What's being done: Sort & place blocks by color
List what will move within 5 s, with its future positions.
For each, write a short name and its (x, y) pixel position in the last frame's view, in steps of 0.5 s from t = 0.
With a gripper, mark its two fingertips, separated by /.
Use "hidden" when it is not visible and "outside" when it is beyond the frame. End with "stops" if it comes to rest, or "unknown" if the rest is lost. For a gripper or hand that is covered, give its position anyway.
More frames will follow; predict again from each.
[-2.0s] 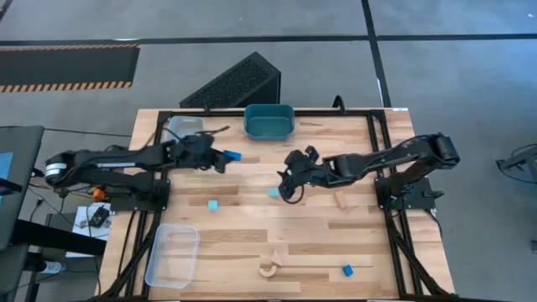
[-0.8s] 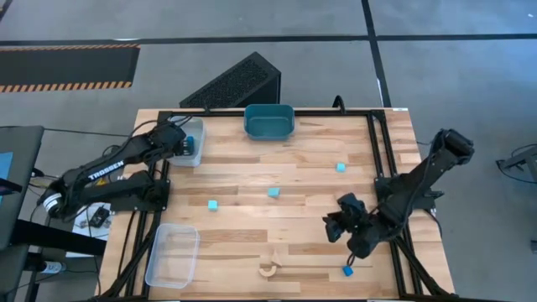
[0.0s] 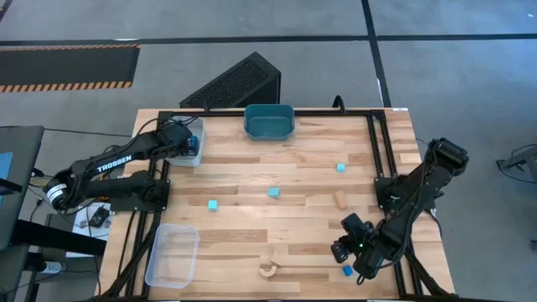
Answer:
robot's left gripper: (175, 147)/(184, 147) (194, 130)/(204, 131) (235, 134)/(241, 141) (264, 159)/(267, 169) (263, 173)/(264, 184) (262, 192)/(261, 203) (255, 205)/(255, 216) (256, 190)/(258, 201) (256, 186)/(258, 197) (256, 177)/(258, 188) (250, 181)/(251, 192)
robot's right gripper: (333, 241)/(338, 237) (336, 244)/(340, 238) (326, 239)/(332, 233) (334, 248)/(339, 243) (339, 254)/(345, 251) (332, 268)/(337, 265) (325, 268)/(331, 262) (321, 260)/(327, 253) (329, 268)/(335, 261) (329, 268)/(336, 262) (333, 271)/(344, 265)

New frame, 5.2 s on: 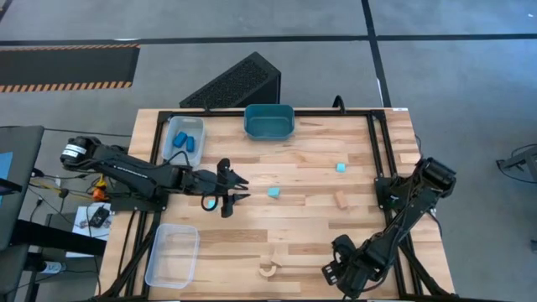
robot's left gripper: (249, 184)/(250, 195) (249, 188)/(249, 199) (248, 193)/(248, 204) (253, 201)/(251, 212) (250, 207)/(249, 218) (251, 203)/(250, 214) (251, 202)/(250, 214) (252, 198)/(252, 210) (241, 176)/(244, 187) (195, 147)/(203, 152) (175, 132)/(184, 137)
robot's right gripper: (334, 270)/(345, 265) (327, 273)/(339, 269) (326, 272)/(338, 269) (321, 279)/(332, 275) (323, 276)/(334, 271) (341, 273)/(352, 268) (344, 271)/(354, 267) (348, 269)/(350, 268) (316, 237)/(317, 236) (266, 195)/(266, 194) (228, 156)/(229, 155)

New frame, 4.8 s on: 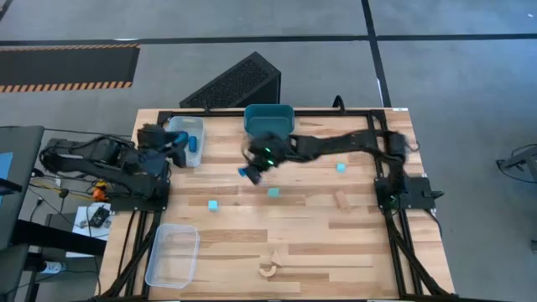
dark blue cube: (243, 171) (206, 146) (200, 146) (196, 147) hidden hidden (195, 152) (195, 152) hidden (195, 152) (195, 152)
robot's left gripper: (179, 135)/(188, 139) (178, 133)/(185, 138) (176, 125)/(184, 130) (186, 126)/(194, 132) (185, 125)/(193, 131) (191, 115)/(200, 121) (213, 107)/(221, 112) (233, 124)/(239, 130) (263, 152)/(269, 159) (275, 174)/(280, 181) (272, 175)/(277, 182)
robot's right gripper: (243, 171)/(244, 171) (208, 146)/(208, 145) (196, 139)/(197, 139) (197, 149)/(197, 148) (197, 144)/(199, 140) (202, 139)/(206, 133) (227, 138)/(230, 133) (262, 151)/(265, 147) (296, 169)/(298, 164) (316, 189)/(317, 184) (339, 189)/(343, 186)

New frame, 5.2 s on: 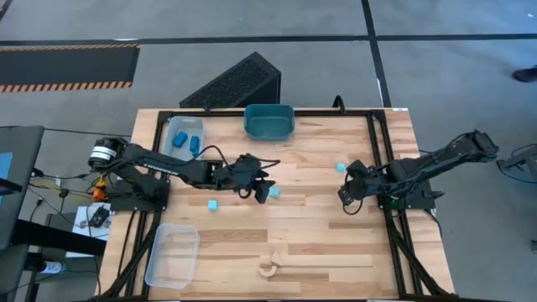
rectangular wooden block: hidden hidden hidden hidden hidden hidden (281, 146) (281, 139) (266, 121) (260, 114) hidden
robot's left gripper: (269, 174)/(274, 181) (268, 159)/(273, 166) (263, 138)/(266, 145) (267, 121)/(271, 127) (279, 143)/(283, 148) (284, 144)/(289, 151) (284, 146)/(288, 152) (284, 141)/(285, 143) (265, 121)/(268, 123) (261, 113)/(265, 115) (259, 121)/(265, 123)
robot's right gripper: (341, 188)/(345, 184) (341, 202)/(353, 195) (335, 205)/(350, 201) (333, 199)/(338, 197) (308, 165)/(311, 159) (293, 159)/(295, 152) (284, 153)/(286, 146) (283, 152)/(289, 141) (289, 152)/(299, 142) (298, 155)/(309, 145) (298, 157)/(309, 148)

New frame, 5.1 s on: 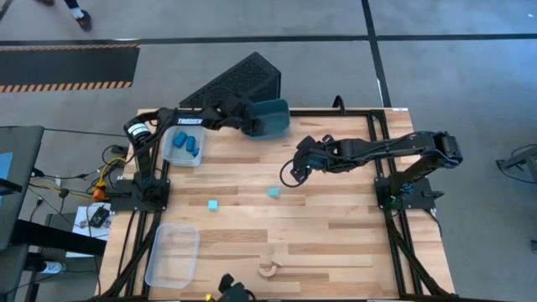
robot's left gripper: (257, 123)/(263, 127) (257, 112)/(264, 119) (241, 138)/(249, 147) (234, 186)/(242, 196) (229, 212)/(235, 224) (232, 234)/(237, 245) (233, 233)/(238, 245) (232, 233)/(237, 245) (235, 224)/(241, 236) (241, 198)/(249, 207) (250, 160)/(259, 167)
robot's right gripper: (297, 161)/(307, 151) (290, 177)/(297, 166) (278, 217)/(279, 203) (277, 259)/(269, 244) (285, 258)/(273, 248) (282, 253)/(270, 244) (281, 260)/(268, 252) (278, 261)/(272, 257) (272, 252)/(272, 251) (266, 198)/(266, 198) (266, 170)/(266, 170)

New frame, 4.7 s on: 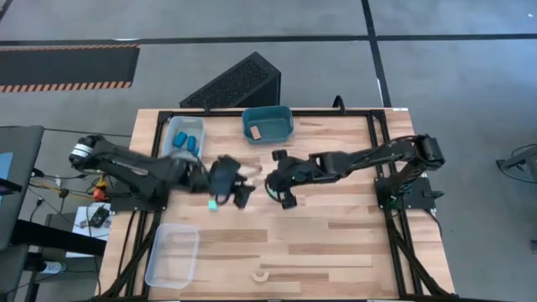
triangular wooden block: hidden (263, 157) (263, 148) (260, 134) (263, 121) stops
robot's left gripper: (247, 179)/(255, 186) (246, 155)/(256, 161) (261, 146)/(265, 151) (258, 135)/(259, 137) (264, 124)/(267, 127) (260, 113)/(264, 117) (260, 111)/(264, 116) (250, 110)/(254, 115) (241, 153)/(244, 159) (238, 200)/(240, 207) (232, 231)/(231, 239)
robot's right gripper: (265, 183)/(265, 183) (266, 164)/(266, 164) (264, 148)/(264, 147) (267, 138)/(267, 137) (282, 132)/(285, 128) (290, 137)/(294, 134) (286, 143)/(290, 140) (277, 156)/(280, 152) (264, 177)/(266, 173) (255, 238)/(255, 228) (263, 280)/(258, 265)

